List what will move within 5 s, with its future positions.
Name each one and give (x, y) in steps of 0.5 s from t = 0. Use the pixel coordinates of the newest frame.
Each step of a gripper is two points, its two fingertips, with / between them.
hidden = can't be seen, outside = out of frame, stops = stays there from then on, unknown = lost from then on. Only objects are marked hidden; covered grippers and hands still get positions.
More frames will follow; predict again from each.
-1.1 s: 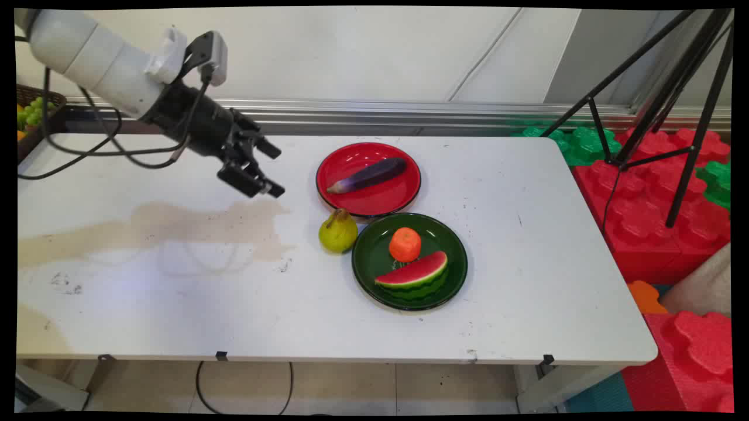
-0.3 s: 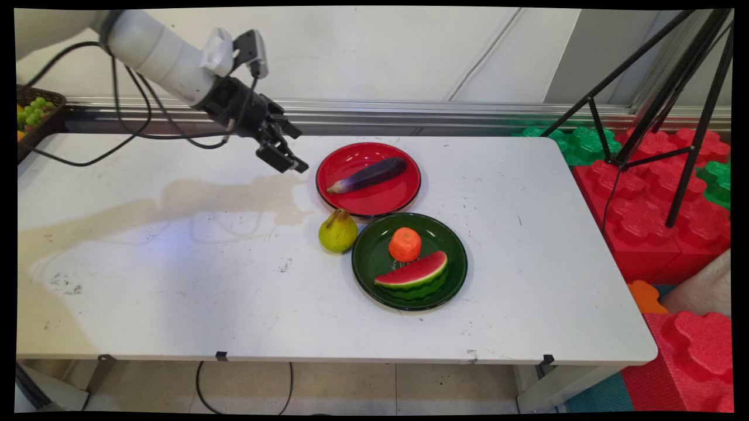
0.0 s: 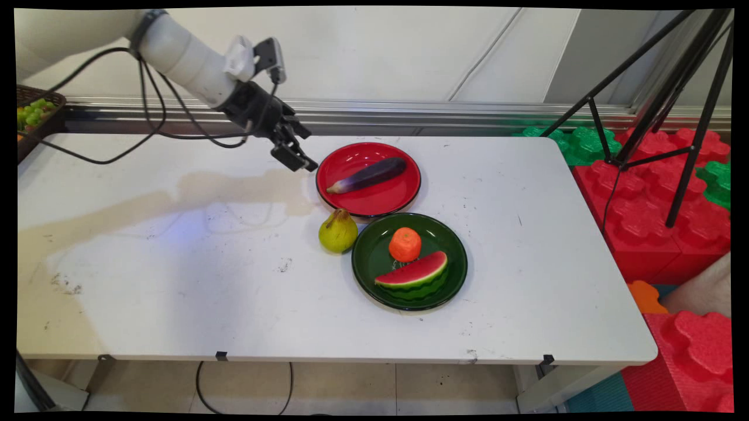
purple eggplant: (370, 175) (370, 175) (370, 175) (370, 175) (370, 175) (370, 175) (370, 175) (369, 171) (362, 163) (347, 155) (311, 164)
black robot gripper: (315, 168)/(309, 134) (333, 171)/(327, 140) (349, 175)/(343, 145) (358, 179)/(353, 151) (367, 183)/(362, 157) (373, 186)/(368, 161) (372, 183)/(368, 164) (368, 177)/(366, 162) (361, 170)/(359, 155) (346, 163)/(344, 148) (310, 173)/(308, 157)

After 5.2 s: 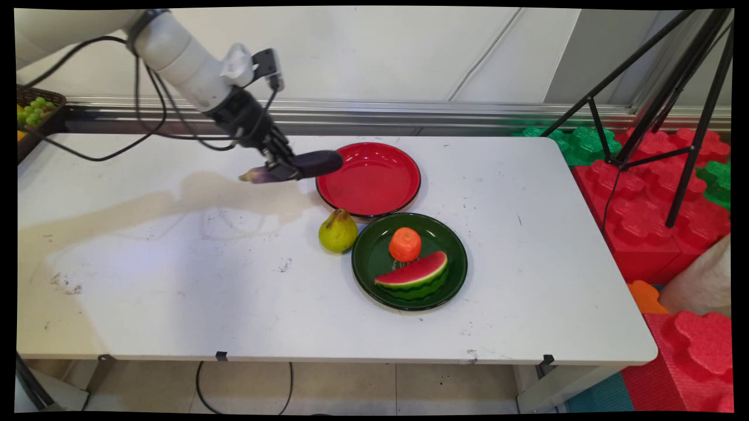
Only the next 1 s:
purple eggplant: (296, 167) (271, 183) (262, 207)
black robot gripper: (296, 177)/(294, 160) (274, 193)/(271, 175) (263, 216)/(261, 199)

